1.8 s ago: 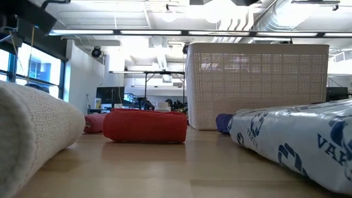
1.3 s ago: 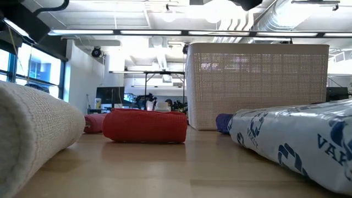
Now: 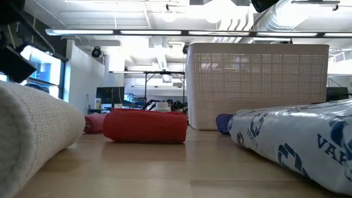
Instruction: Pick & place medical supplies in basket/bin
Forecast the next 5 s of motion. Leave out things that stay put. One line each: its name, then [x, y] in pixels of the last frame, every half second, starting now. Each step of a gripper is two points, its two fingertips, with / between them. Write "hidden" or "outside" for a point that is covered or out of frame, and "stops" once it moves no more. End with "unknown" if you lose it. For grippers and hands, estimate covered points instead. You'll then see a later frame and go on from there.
robot's left gripper: outside outside outside outside outside outside [7, 115]/outside [68, 65]/[59, 65] [4, 73]/outside outside [47, 122]/[41, 135]
robot's right gripper: outside outside outside outside outside outside outside outside/[219, 4] outside/[165, 3] [135, 44]/[135, 34] [152, 82]/[151, 66]

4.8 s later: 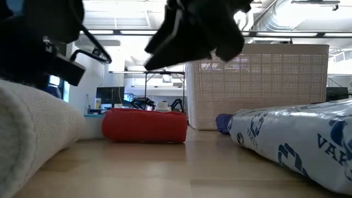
translucent plastic box with blue lids: [83, 127] [86, 127] [87, 125] [82, 117] [77, 108] [75, 106] [74, 105] [74, 105] [74, 104] [71, 102] [73, 117]
white elastic bandage roll: [34, 134] [34, 134] [34, 134] [34, 134] [34, 134] [49, 132] stops
red bandage roll: [145, 126] [145, 126] [145, 126] [146, 126] [146, 126] [153, 126] [157, 126] stops
robot's left gripper: [30, 122]/[19, 137] [67, 116]/[68, 130] [71, 109]/[72, 122] [76, 90]/[73, 93] [71, 117]/[72, 128] [95, 124]/[98, 134] [95, 127]/[99, 136] [96, 128]/[100, 137] [99, 128]/[103, 137] [102, 128]/[106, 137] [102, 119]/[106, 127]
robot's right gripper: [148, 71]/[146, 56] [137, 72]/[139, 62] [148, 104]/[145, 85] [159, 113]/[154, 93] [147, 103]/[144, 85] [146, 106]/[144, 88] [154, 122]/[145, 96] [150, 122]/[140, 93] [144, 113]/[137, 93] [143, 113]/[136, 96] [141, 109]/[137, 100]

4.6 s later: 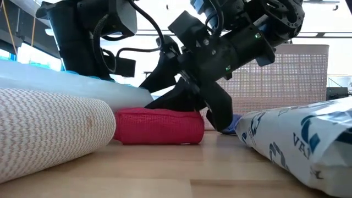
translucent plastic box with blue lids: [70, 101] [74, 121] hidden hidden hidden hidden hidden hidden hidden hidden hidden
robot's left gripper: [103, 128]/[106, 136] [105, 109]/[109, 117] [105, 74]/[107, 80] [62, 107]/[60, 119] [89, 117]/[96, 128] [88, 93]/[91, 101] [69, 103]/[62, 106] [99, 115]/[102, 120] [105, 82]/[107, 86] [82, 98]/[84, 106] [117, 98]/[123, 100]
robot's right gripper: [142, 112]/[135, 96] [143, 109]/[140, 101] [152, 118]/[150, 114] [142, 105]/[138, 91] [142, 103]/[139, 88] [147, 97]/[147, 83] [137, 90]/[135, 80] [146, 86]/[145, 75] [155, 104]/[152, 93] [151, 104]/[149, 94] [150, 103]/[148, 93]

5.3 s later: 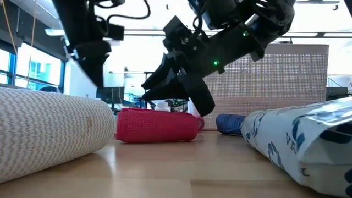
translucent plastic box with blue lids: hidden hidden hidden [88, 124] [91, 125] [91, 125] [91, 125] [96, 126] [101, 126] [105, 126] [108, 126]
robot's left gripper: [98, 83]/[104, 89] [86, 114]/[90, 121] [95, 104]/[101, 107] [92, 113]/[98, 117] [90, 117]/[96, 122] [93, 111]/[100, 113] [103, 109]/[108, 109] [106, 116]/[113, 119] [102, 118]/[108, 123] [105, 115]/[111, 118] [113, 106]/[117, 105]
robot's right gripper: [143, 97]/[142, 88] [137, 92]/[135, 84] [142, 104]/[139, 93] [142, 104]/[138, 93] [141, 101]/[137, 86] [149, 112]/[141, 95] [159, 125]/[151, 108] [158, 122]/[150, 104] [156, 120]/[148, 102] [157, 123]/[149, 105] [158, 123]/[150, 105]

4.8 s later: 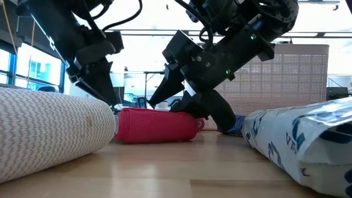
translucent plastic box with blue lids: [105, 126] [113, 125] [124, 120] [131, 109] [133, 103] [130, 86] [162, 31] [203, 5] hidden hidden hidden
robot's left gripper: [111, 104]/[116, 104] [114, 119]/[118, 120] [111, 124]/[115, 125] [111, 124]/[116, 125] [113, 123]/[118, 124] [121, 102]/[126, 101] [126, 28]/[130, 21] [158, 10]/outside [176, 9]/outside [175, 14]/[175, 5] [172, 31]/[171, 23]
robot's right gripper: [158, 123]/[150, 105] [160, 125]/[152, 108] [160, 125]/[152, 108] [151, 115]/[145, 98] [151, 113]/[146, 100] [150, 99]/[147, 87] [172, 35]/[172, 25] outside [232, 30]/[232, 24] [242, 61]/[241, 56] [251, 77]/[250, 73]

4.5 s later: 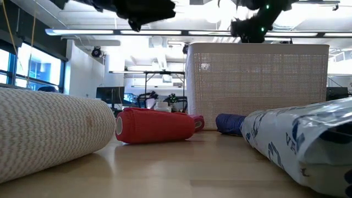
robot's left gripper: [175, 14]/[175, 5] [172, 31]/[171, 23] [171, 32]/[170, 23] [171, 32]/[170, 23] [171, 36]/[169, 26] [170, 41]/[170, 33] [171, 39]/[171, 30] [171, 26]/[169, 16] [172, 9]/outside [167, 4]/outside outside
robot's right gripper: [242, 61]/[241, 56] [251, 77]/[250, 73] [252, 93]/[250, 90] [257, 98]/[254, 93] [260, 92]/[256, 85] [252, 60]/[253, 55] [250, 21]/[250, 22] outside outside/[271, 12] [295, 53]/[289, 59] [272, 88]/[272, 90]

